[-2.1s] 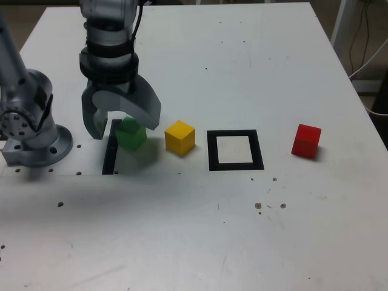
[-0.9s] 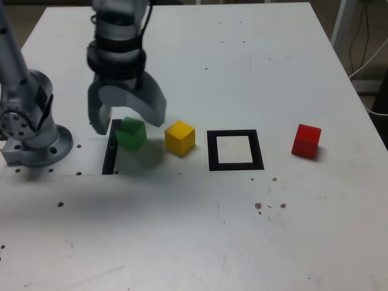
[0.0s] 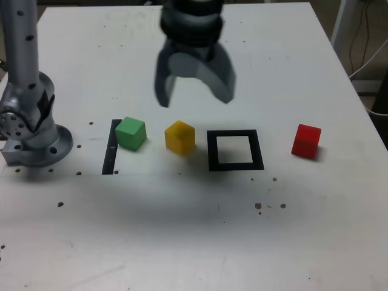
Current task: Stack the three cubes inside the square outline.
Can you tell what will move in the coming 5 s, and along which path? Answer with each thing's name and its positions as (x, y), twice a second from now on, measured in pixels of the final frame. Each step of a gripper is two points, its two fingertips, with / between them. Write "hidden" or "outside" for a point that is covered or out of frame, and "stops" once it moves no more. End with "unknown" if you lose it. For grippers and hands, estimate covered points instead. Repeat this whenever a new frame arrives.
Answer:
red cube: (306, 141) (306, 141) (306, 141) (306, 141) (306, 141) (306, 141) (306, 141) (305, 141) (300, 139) (294, 138) (282, 127)
gripper: (225, 113)/(171, 98) (275, 114)/(219, 97) (316, 122)/(258, 106) (346, 140)/(288, 123) (344, 143)/(287, 125) (343, 148)/(288, 127) (338, 162)/(287, 140) (320, 158)/(283, 141) (305, 151)/(286, 143) (304, 151)/(286, 143) (295, 140)/(277, 132)

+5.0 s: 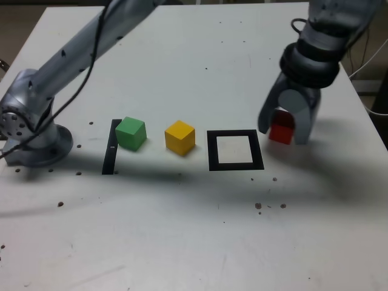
red cube: (282, 127) (248, 115) (241, 124) (237, 131) (235, 140) (238, 142) stops
gripper: (295, 140)/(277, 132) (261, 127)/(242, 119) (252, 135)/(232, 129) (246, 142)/(227, 138) (243, 151)/(225, 146) (273, 159)/(224, 147) (268, 148)/(217, 136) (244, 125)/(192, 115) (219, 129)/(168, 116) (217, 131)/(167, 113) (206, 137)/(163, 111)

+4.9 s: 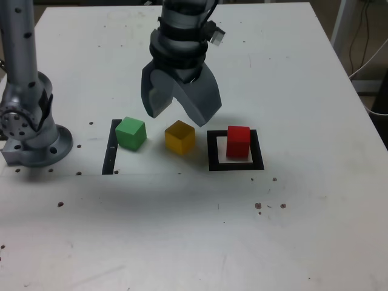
yellow cube: (180, 138) (180, 138) (180, 138) (178, 138) (173, 137) (167, 133) (184, 125) (207, 114) (227, 108) (235, 119) (238, 121)
gripper: (207, 138)/(163, 112) (206, 142)/(163, 115) (200, 155)/(160, 129) (191, 154)/(161, 134) (178, 144)/(163, 135) (177, 143)/(162, 134) (186, 125)/(169, 116) (214, 107)/(195, 101) (239, 116)/(220, 111) (244, 126)/(225, 120) (246, 129)/(227, 123)

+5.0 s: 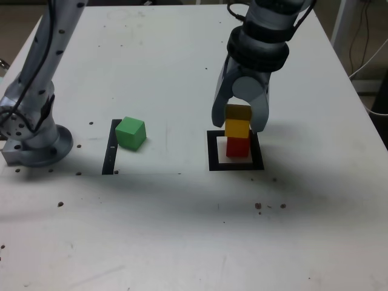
gripper: (246, 129)/(227, 123) (247, 129)/(228, 123) (272, 136)/(229, 123) (272, 138)/(224, 122) (254, 110)/(200, 95) (203, 108)/(150, 90) (172, 118)/(120, 99) (164, 127)/(114, 108) (163, 135)/(116, 114) (160, 138)/(114, 115) (158, 153)/(114, 130)

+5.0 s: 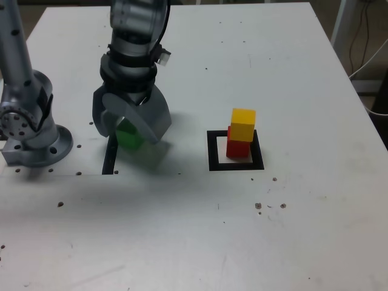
green cube: (131, 133) (131, 133) (133, 134) (139, 123) (144, 111) (163, 93) (196, 86) (230, 86) (239, 98) (241, 102) (242, 105)
gripper: (158, 153)/(114, 130) (150, 152)/(120, 136) (139, 145)/(124, 138) (139, 145)/(125, 138) (147, 133)/(132, 126) (169, 102)/(152, 96) (205, 99)/(187, 95) (238, 99)/(220, 95) (247, 111)/(228, 107) (247, 116)/(229, 111) (262, 122)/(231, 113)

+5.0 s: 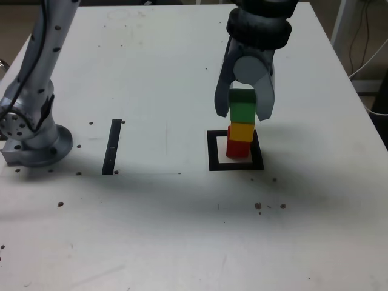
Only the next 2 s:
gripper: (262, 122)/(231, 113) (277, 126)/(226, 112) (274, 101)/(217, 88) (215, 95)/(158, 83) (155, 126)/(100, 114)

